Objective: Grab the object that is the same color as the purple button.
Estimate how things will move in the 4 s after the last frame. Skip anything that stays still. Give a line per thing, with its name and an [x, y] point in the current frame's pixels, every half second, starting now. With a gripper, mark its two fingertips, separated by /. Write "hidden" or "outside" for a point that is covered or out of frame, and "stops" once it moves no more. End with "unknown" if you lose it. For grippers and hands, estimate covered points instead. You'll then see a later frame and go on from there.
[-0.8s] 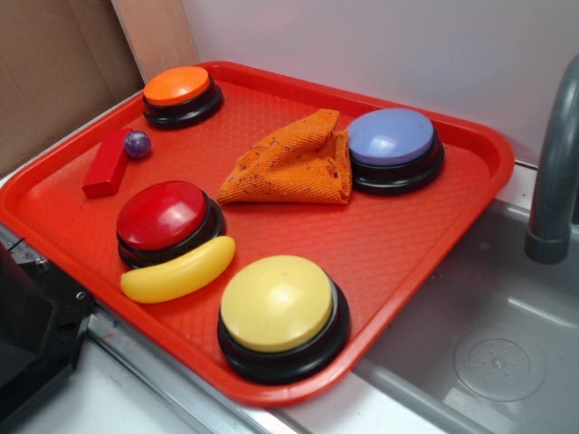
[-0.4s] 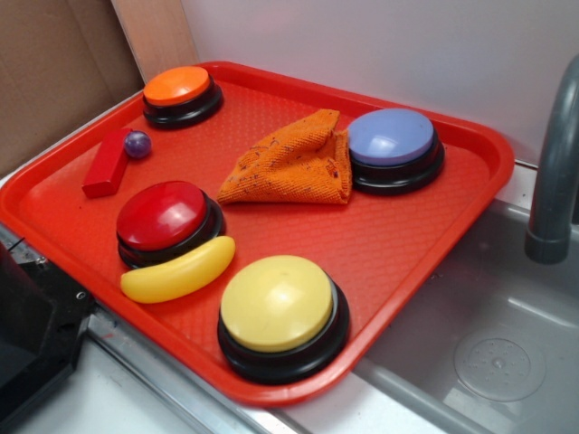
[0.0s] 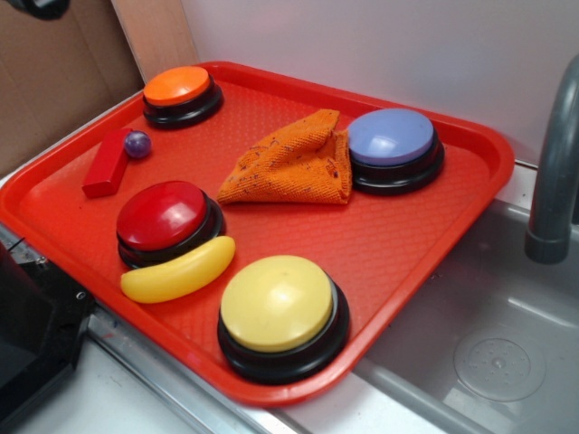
purple marble: [138, 145] [138, 145] [138, 145] [138, 145] [138, 145] hidden hidden hidden [126, 76]
robot's right gripper: outside/[63, 13] [79, 32]/[104, 55] [107, 58]/[124, 87] [142, 96]/[155, 129] [143, 114]/[157, 148] [142, 122]/[156, 156] [148, 134]/[156, 158] [149, 140]/[157, 162] [140, 67]/[161, 80]

